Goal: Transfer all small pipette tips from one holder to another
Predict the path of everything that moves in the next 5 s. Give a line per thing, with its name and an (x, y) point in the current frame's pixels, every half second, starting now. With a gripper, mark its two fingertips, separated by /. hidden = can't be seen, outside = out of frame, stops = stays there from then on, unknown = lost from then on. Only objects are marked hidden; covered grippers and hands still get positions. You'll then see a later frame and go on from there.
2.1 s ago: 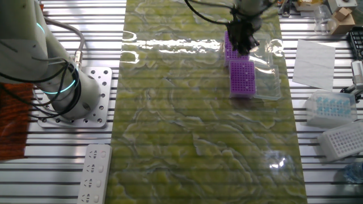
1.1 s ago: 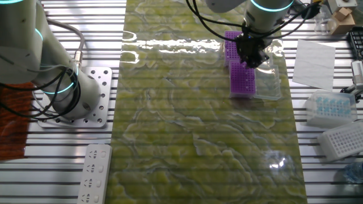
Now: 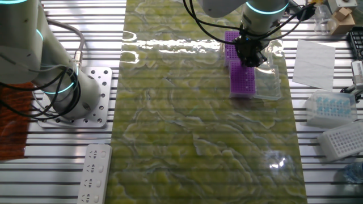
small clear pipette tip: (246, 66) (248, 58) (244, 44) (239, 36) (236, 34) stops
gripper: (242, 64)/(246, 68) (246, 59)/(247, 59) (244, 41)/(245, 42) (238, 30)/(238, 30) (236, 32)/(237, 32) (236, 32)/(236, 33) (235, 33)/(236, 33) (235, 34)/(236, 34) (239, 42)/(242, 45) (243, 64)/(248, 68) (246, 70)/(250, 74)

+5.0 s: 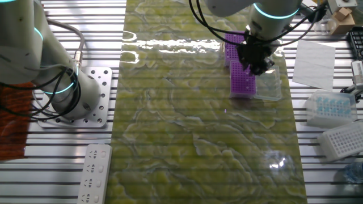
small clear pipette tip: (247, 73) (247, 73) (247, 73) (247, 71) (248, 61) (246, 53) (243, 48) (239, 42) stops
gripper: (246, 70)/(250, 74) (245, 71)/(249, 75) (245, 71)/(249, 75) (247, 72)/(247, 73) (250, 65)/(250, 66) (245, 42)/(245, 43) (240, 37)/(241, 37) (239, 39)/(239, 40) (238, 40)/(239, 41) stops

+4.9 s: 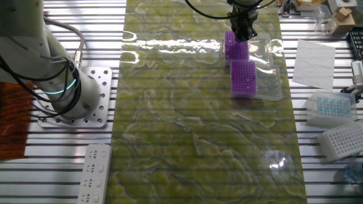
gripper: (238, 42)/(238, 42) (239, 44)/(240, 45) (240, 55)/(247, 62) (242, 74)/(247, 77) (245, 77)/(249, 80) (245, 78)/(250, 81) (245, 78)/(249, 81) (244, 78)/(249, 81) (244, 78)/(249, 81) (245, 79)/(250, 82) (247, 80)/(248, 80)

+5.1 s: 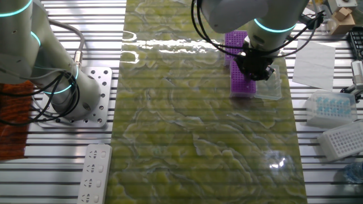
small clear pipette tip: (247, 80) (246, 68) (239, 56) (238, 51) stops
gripper: (247, 79)/(248, 79) (245, 65)/(245, 65) (239, 53)/(239, 54) (238, 48)/(239, 49) (239, 48)/(239, 49) (239, 49)/(239, 49) (239, 49)/(239, 50) (239, 50)/(240, 51) (238, 59)/(245, 64) (242, 83)/(249, 87) (245, 86)/(250, 89)

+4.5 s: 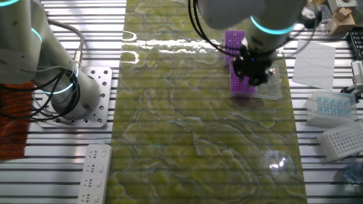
small clear pipette tip: (247, 87) (247, 87) (247, 87) (247, 79) (248, 70) (248, 61) (247, 53) (245, 44) (244, 39) stops
gripper: (244, 85)/(250, 89) (245, 86)/(250, 89) (245, 86)/(250, 89) (249, 85)/(249, 85) (250, 67)/(250, 67) (249, 55)/(249, 56) (246, 45)/(247, 46) (244, 39)/(245, 40) (244, 36)/(244, 37) stops

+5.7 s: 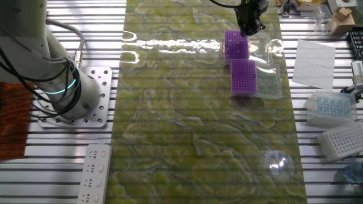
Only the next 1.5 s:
gripper: (243, 37)/(244, 37) (242, 37)/(244, 39) (234, 41)/(238, 47) (226, 55)/(226, 55)

